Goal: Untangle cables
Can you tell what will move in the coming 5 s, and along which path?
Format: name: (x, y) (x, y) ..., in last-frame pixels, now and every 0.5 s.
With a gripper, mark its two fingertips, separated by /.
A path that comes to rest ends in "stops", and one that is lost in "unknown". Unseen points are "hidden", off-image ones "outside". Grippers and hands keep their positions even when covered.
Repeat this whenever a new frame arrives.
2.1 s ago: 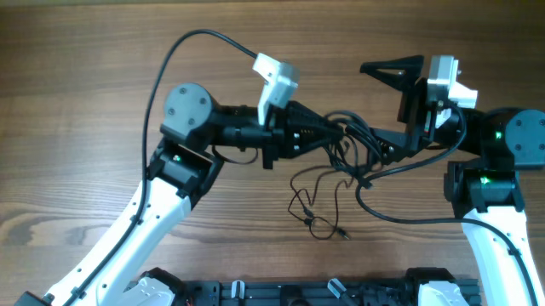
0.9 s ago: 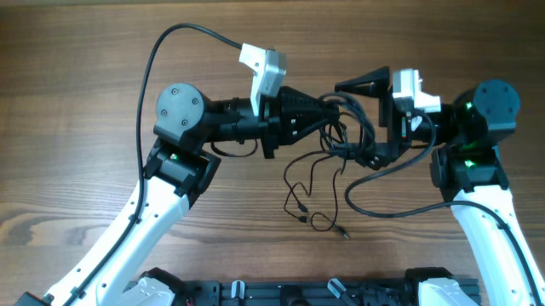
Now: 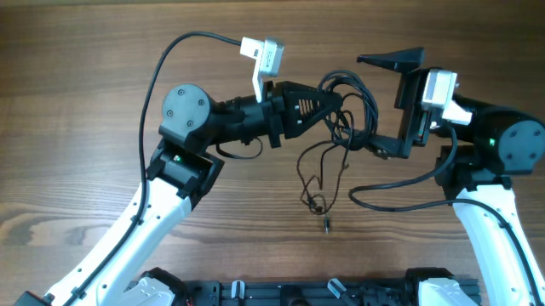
thick black cable: (353, 113) (356, 109) (358, 100) (345, 124) (305, 118) (301, 112) (297, 100) (317, 140) (332, 140) (344, 120) (354, 103)
thin black cable with small plugs: (330, 162) (334, 167) (334, 156) (354, 148) (349, 119) (303, 183) (292, 191) (304, 200) (308, 201) (312, 189) (315, 177)
thin black cable with large USB plug: (326, 153) (330, 151) (330, 144) (329, 160) (298, 156) (290, 154) (286, 146) (299, 165) (306, 166) (315, 150) (323, 137)
robot's left gripper: (341, 100)/(341, 100) (344, 98)/(344, 98) (344, 94)/(344, 94) (347, 148)/(347, 148) (284, 126)/(284, 126) (281, 117)/(281, 118) (283, 98)/(283, 98) (318, 134)/(318, 134) (319, 125)/(319, 125) (308, 90)/(318, 127) (330, 107)/(344, 156)
robot's right gripper: (343, 128)/(357, 61) (349, 91)/(374, 34) (353, 77)/(381, 25) (409, 34)/(447, 37) (445, 52)/(481, 67) (411, 67)/(442, 62) (412, 94)/(420, 71) (335, 131)/(358, 86) (338, 164)/(341, 122) (341, 117)/(342, 116) (363, 86)/(363, 87)

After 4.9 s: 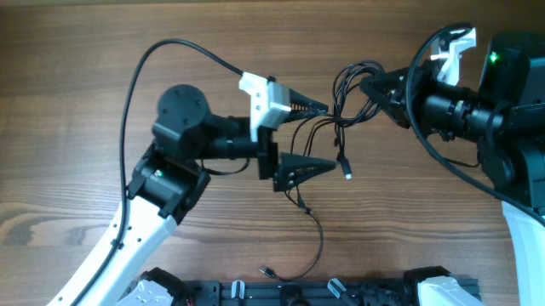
thick black cable: (354, 102) (355, 105) (356, 106) (355, 107) (353, 107) (349, 107) (345, 101) (341, 96) (337, 92) (336, 93) (343, 101)
thin black cable with small plugs: (315, 177) (313, 180) (314, 181) (315, 182) (316, 178) (317, 168) (314, 168) (311, 167) (310, 167) (309, 166) (304, 151)
thin black cable with large USB plug: (324, 136) (322, 143) (322, 144) (322, 144) (321, 141) (320, 133) (317, 130) (313, 128) stops
robot's left gripper: (327, 110)/(334, 163) (329, 86)/(352, 119) (343, 111)/(357, 144) (344, 106)/(357, 133) (333, 95)/(345, 112) (349, 111)/(350, 112) (334, 93)/(334, 93) (342, 94)/(342, 95) (325, 82)/(325, 83) (337, 90)/(338, 90) (363, 134)/(363, 134)
robot's right gripper: (362, 84)/(363, 84) (367, 86)/(367, 87) (369, 85)/(369, 86) (361, 92)/(361, 92) (358, 95)/(358, 96) (352, 100)/(352, 100) (347, 84)/(368, 99) (351, 87)/(376, 95) (331, 97)/(355, 92) (340, 89)/(373, 87) (360, 74)/(395, 80)

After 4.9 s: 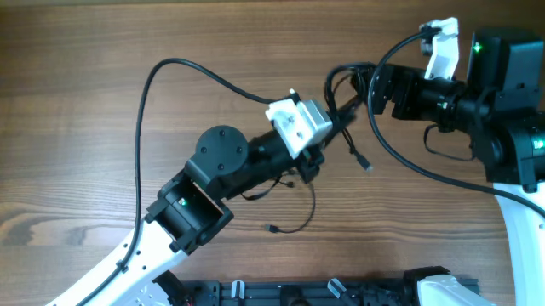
thick black cable: (346, 100) (334, 103) (285, 91) (206, 77) (176, 77) (291, 106) (343, 124) (359, 126) (344, 109) (324, 88) (335, 85)
thin black cable with small plugs: (305, 162) (302, 109) (310, 96) (325, 89) (293, 125) (278, 144) (316, 166) (339, 167) (328, 159) (311, 149) (318, 135)
thin black cable with large USB plug: (317, 132) (294, 112) (307, 86) (309, 63) (230, 92) (288, 114) (323, 139) (334, 149) (327, 145) (317, 140) (328, 144)
robot's left gripper: (354, 115)/(355, 115) (275, 119)/(276, 119) (239, 91)/(239, 92) (188, 78)/(188, 78) (116, 78)/(117, 78) (286, 93)/(286, 93) (341, 122)/(341, 123) (355, 136)/(356, 137) (319, 91)/(319, 91) (317, 77)/(317, 78) (348, 85)/(348, 85)
robot's right gripper: (354, 78)/(390, 82) (393, 80)/(434, 97) (427, 86)/(478, 109) (463, 86)/(514, 113) (464, 91)/(517, 115) (373, 117)/(401, 90) (359, 136)/(371, 87) (362, 117)/(366, 86) (371, 93)/(371, 93) (375, 88)/(413, 82) (362, 82)/(397, 70)

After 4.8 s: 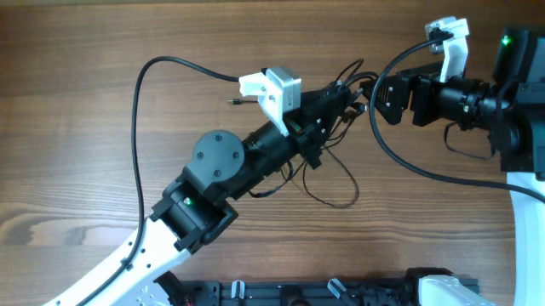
thick black cable: (349, 95) (314, 70) (298, 87) (296, 132) (295, 150) (295, 150) (298, 143) (428, 59) (451, 133) (476, 174) (497, 173)
thin black cable with small plugs: (322, 149) (311, 115) (305, 115) (301, 137) (300, 146) (300, 146) (300, 146) (315, 150) stops
thin black cable with large USB plug: (330, 144) (326, 144) (325, 145) (328, 146) (330, 146) (330, 146) (330, 146) (339, 153) stops
robot's left gripper: (348, 90)/(348, 90) (351, 88)/(351, 88) (285, 68)/(291, 70) (213, 113)/(256, 103) (171, 140)/(217, 128) stops
robot's right gripper: (361, 87)/(396, 76) (382, 66)/(429, 69) (402, 67)/(450, 77) (397, 84)/(444, 93) (363, 102)/(400, 106) (343, 102)/(365, 101) (342, 87)/(342, 87) outside outside outside outside

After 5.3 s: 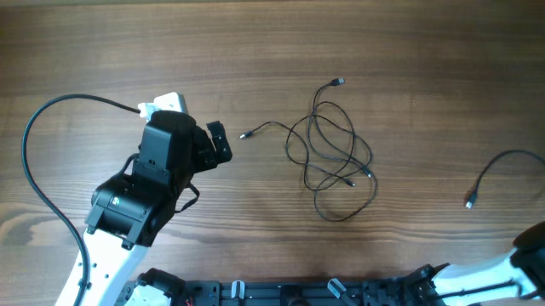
thin black cable with small plugs: (315, 150) (315, 150) (315, 150) (315, 150) (310, 146) (300, 118) (366, 111) (485, 147) (510, 149) (510, 143) (511, 136)
thin black cable with large USB plug: (339, 153) (339, 153) (339, 153) (339, 153) (339, 153) (337, 153) (332, 152) (326, 151) stops
robot's right gripper: outside (536, 116)/outside (371, 100)/(399, 101) (283, 119)/(313, 113) (276, 122)/(305, 127) (287, 87)/(287, 87) outside outside outside (543, 51)/(543, 51) (426, 95)/(462, 112)

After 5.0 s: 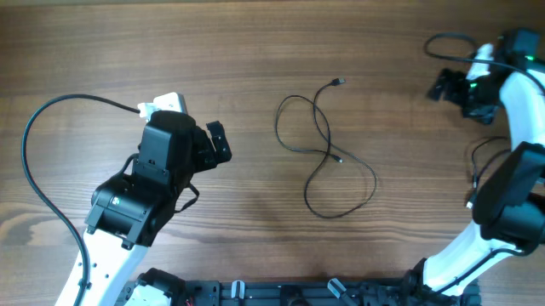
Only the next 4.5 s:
thin black cable with small plugs: (511, 136) (511, 110) stops
thin black cable with large USB plug: (324, 151) (322, 151) (324, 118) (389, 62) (496, 51) (466, 53) (468, 66) (475, 76) stops
robot's left gripper: (175, 140)/(221, 128) (175, 140)/(221, 128) (175, 140)/(221, 128) (175, 140)/(221, 128) (175, 140)/(221, 128) (175, 140)/(221, 128) (175, 140)/(221, 128) (175, 140)/(221, 128) (175, 140)/(221, 128) (141, 150)/(181, 132)
robot's right gripper: (426, 95)/(462, 112) (345, 153)/(376, 153) (353, 161)/(353, 161) outside outside outside (465, 13)/(516, 25) (458, 59)/(514, 75) stops

